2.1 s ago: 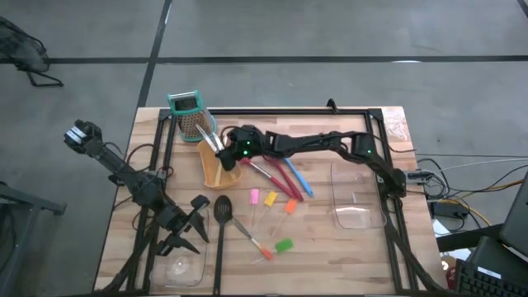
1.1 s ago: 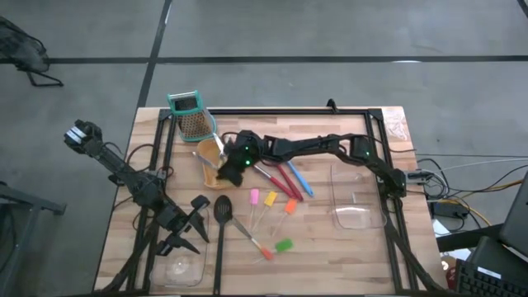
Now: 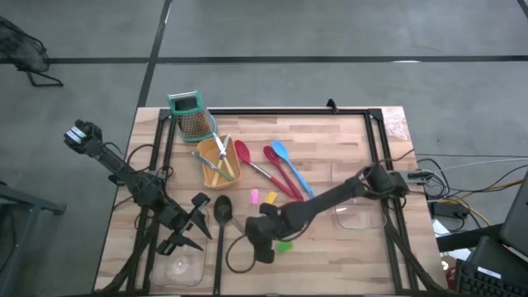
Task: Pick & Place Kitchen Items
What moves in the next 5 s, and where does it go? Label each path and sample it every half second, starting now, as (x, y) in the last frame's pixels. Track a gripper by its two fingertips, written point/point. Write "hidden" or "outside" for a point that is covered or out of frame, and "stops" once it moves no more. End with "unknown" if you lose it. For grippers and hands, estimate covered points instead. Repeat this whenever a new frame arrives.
orange-handled knife: (252, 239) (252, 239) (252, 239) (251, 238) (250, 236) (250, 232) (247, 217) (237, 183) (217, 152) (214, 145) (212, 150)
robot's right gripper: (255, 241)/(256, 233) (256, 244)/(260, 232) (255, 247)/(258, 236) (258, 245)/(260, 236) (260, 239)/(260, 236) (263, 232)/(263, 231) (264, 223)/(264, 222) (250, 188)/(250, 187) (229, 160)/(229, 159) (220, 156)/(221, 155) (222, 158)/(223, 157)

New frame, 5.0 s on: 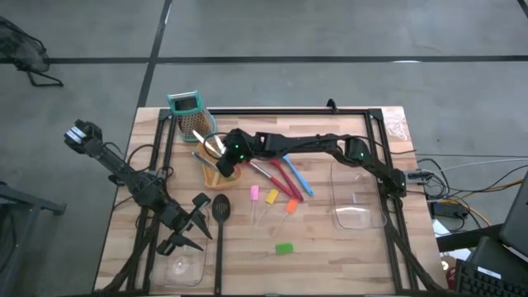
robot's left gripper: (211, 239)/(203, 250) (211, 238)/(203, 250) (210, 238)/(201, 249) (211, 237)/(202, 248) (222, 214)/(218, 226) (222, 204)/(221, 210) (215, 197)/(215, 198) (210, 195)/(210, 195) (204, 190)/(204, 191) (202, 185)/(202, 186) (203, 182)/(203, 183)
robot's right gripper: (222, 158)/(223, 157) (222, 160)/(224, 157) (229, 177)/(230, 176) (246, 200)/(246, 200) (267, 201)/(267, 201) (279, 201)/(279, 201) (277, 198)/(277, 198) (277, 187)/(277, 186) (272, 187)/(275, 178) stops

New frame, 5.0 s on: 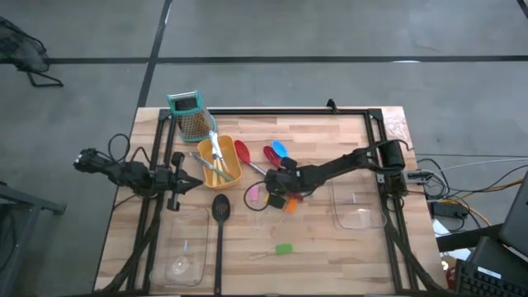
red slotted spoon with metal shaft: (262, 171) (262, 172) (265, 169) (281, 164) (313, 167) (341, 173) (349, 174) (351, 176) (353, 178) stops
robot's right gripper: (271, 184)/(273, 178) (274, 182)/(275, 179) (277, 178)/(278, 175) (290, 174)/(291, 172) (326, 181)/(328, 179) (351, 189)/(354, 187) (357, 191)/(360, 189) (360, 198)/(366, 195) (335, 196)/(344, 189) (309, 189)/(317, 181) (286, 179)/(291, 172)

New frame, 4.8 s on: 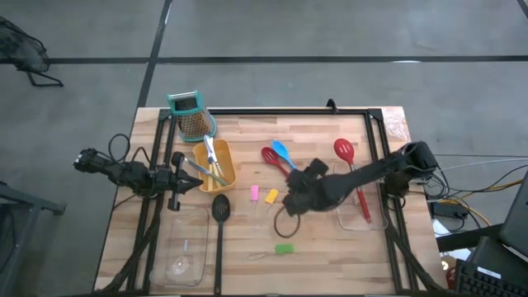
dark red slotted spoon: (284, 171) (284, 171) (284, 171) (284, 171) (283, 171) (276, 175) (283, 177) (311, 177) (335, 180) (350, 185) (355, 191)
robot's right gripper: (292, 182)/(299, 173) (286, 177)/(290, 170) (284, 177)/(289, 170) (285, 178)/(288, 172) (288, 179)/(290, 175) (283, 181)/(284, 178) (284, 185)/(285, 183) (316, 184)/(318, 182) (339, 192)/(341, 190) (354, 196)/(357, 194) (356, 198)/(361, 195)

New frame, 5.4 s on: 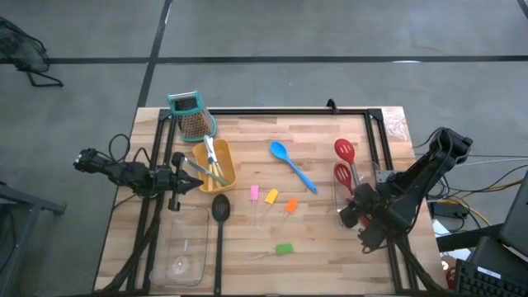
blue spoon: (292, 166) (292, 166) (292, 166) (292, 166) (292, 166) (292, 166) (291, 166) (288, 168) (305, 171) (331, 176) (347, 182)
robot's right gripper: (348, 200)/(355, 195) (314, 203)/(319, 195) (302, 183)/(306, 176) (292, 173)/(296, 167) (284, 172)/(290, 164) (288, 169)/(294, 163) (289, 167)/(291, 166) (285, 166)/(286, 165) (300, 173)/(302, 171) (335, 178)/(337, 177) (348, 184)/(349, 183)

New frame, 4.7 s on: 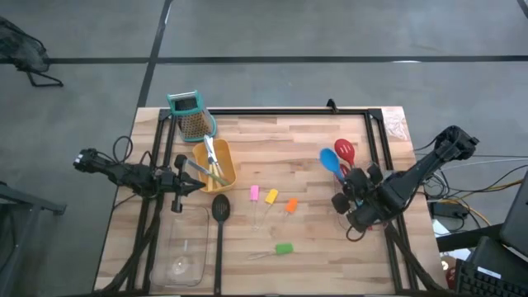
blue spoon: (341, 179) (351, 183) (353, 186) stops
robot's right gripper: (341, 181)/(343, 180) (351, 185)/(353, 183) (349, 186)/(354, 184) (339, 188)/(347, 182) (320, 195)/(326, 188) (307, 207)/(311, 200) (298, 210)/(301, 205) (284, 235)/(284, 230) (280, 237)/(280, 231) (279, 241)/(279, 241) (276, 232)/(276, 232)

